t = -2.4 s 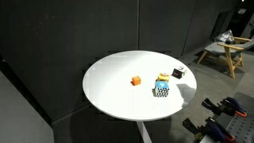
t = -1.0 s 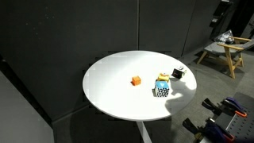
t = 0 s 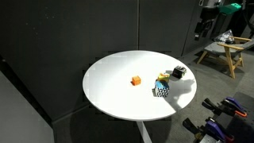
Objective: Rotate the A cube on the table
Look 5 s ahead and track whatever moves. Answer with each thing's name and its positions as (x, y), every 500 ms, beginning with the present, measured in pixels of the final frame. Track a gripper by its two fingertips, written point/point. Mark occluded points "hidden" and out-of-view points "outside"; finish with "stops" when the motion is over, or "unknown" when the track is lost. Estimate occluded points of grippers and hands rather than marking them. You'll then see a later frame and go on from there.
gripper: (204, 38)/(197, 41) (201, 41)/(193, 44) (197, 46)/(188, 48) (190, 49)/(182, 51) (190, 50)/(182, 52) (189, 51)/(181, 53) (186, 55)/(178, 57) (185, 60)/(177, 62) (185, 63)/(178, 65) (186, 65)/(179, 67) (186, 65)/(179, 68)

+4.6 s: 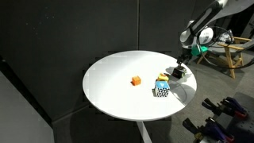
multicolored soft cube with letter A: (179, 72) (179, 72) (179, 72) (179, 72) (180, 72) (181, 72) (181, 72) (183, 71) (185, 71) (186, 70) (186, 69)
gripper: (186, 65)/(179, 68) (185, 65)/(179, 69) (184, 66)/(178, 69) (184, 66)/(178, 70) (182, 68)/(179, 70) (182, 69)/(181, 70) (182, 68)/(182, 69) (183, 68)/(183, 69) (185, 67)/(185, 68) (186, 66)/(187, 67) (185, 65)/(187, 65)

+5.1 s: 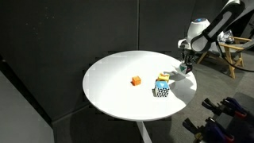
multicolored soft cube with letter A: (186, 68) (185, 68) (182, 69) stops
gripper: (185, 64)/(187, 65) (185, 64)/(186, 65) (183, 63)/(189, 66) (182, 61)/(191, 67) (184, 61)/(192, 67) (184, 61)/(192, 67) (183, 61)/(191, 67) (182, 59)/(189, 66) (182, 57)/(188, 64) stops

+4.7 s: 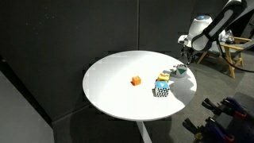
gripper: (182, 57)/(187, 64) (184, 58)/(186, 66) (188, 59)/(185, 66) (187, 58)/(184, 64) (187, 59)/(183, 64) (186, 58)/(183, 64) (186, 60)/(183, 66) (185, 61)/(183, 67) stops

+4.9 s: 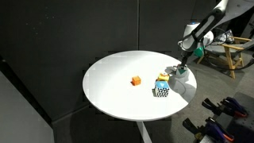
multicolored soft cube with letter A: (181, 71) (182, 70) (182, 70) (182, 70) (182, 68) (181, 66) (180, 65) (180, 65) stops
gripper: (185, 63)/(182, 69) (185, 64)/(183, 69) (185, 65)/(183, 69) (183, 66)/(183, 67) (183, 66)/(183, 66) (183, 63)/(183, 63) (183, 61)/(183, 61) (182, 62)/(182, 62) stops

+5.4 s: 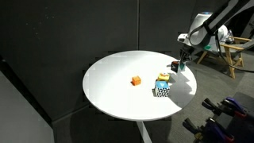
multicolored soft cube with letter A: (178, 67) (175, 66) (176, 66) (178, 67) (177, 70) (179, 73) (180, 76) stops
gripper: (181, 64)/(181, 64) (178, 63)/(178, 63) (179, 62)/(180, 62) (181, 64)/(181, 64) (181, 67)/(181, 67) (180, 69)/(181, 69) (178, 66)/(184, 71) (179, 61)/(186, 68) (181, 56)/(185, 64) (186, 58)/(187, 65) (185, 58)/(186, 65)

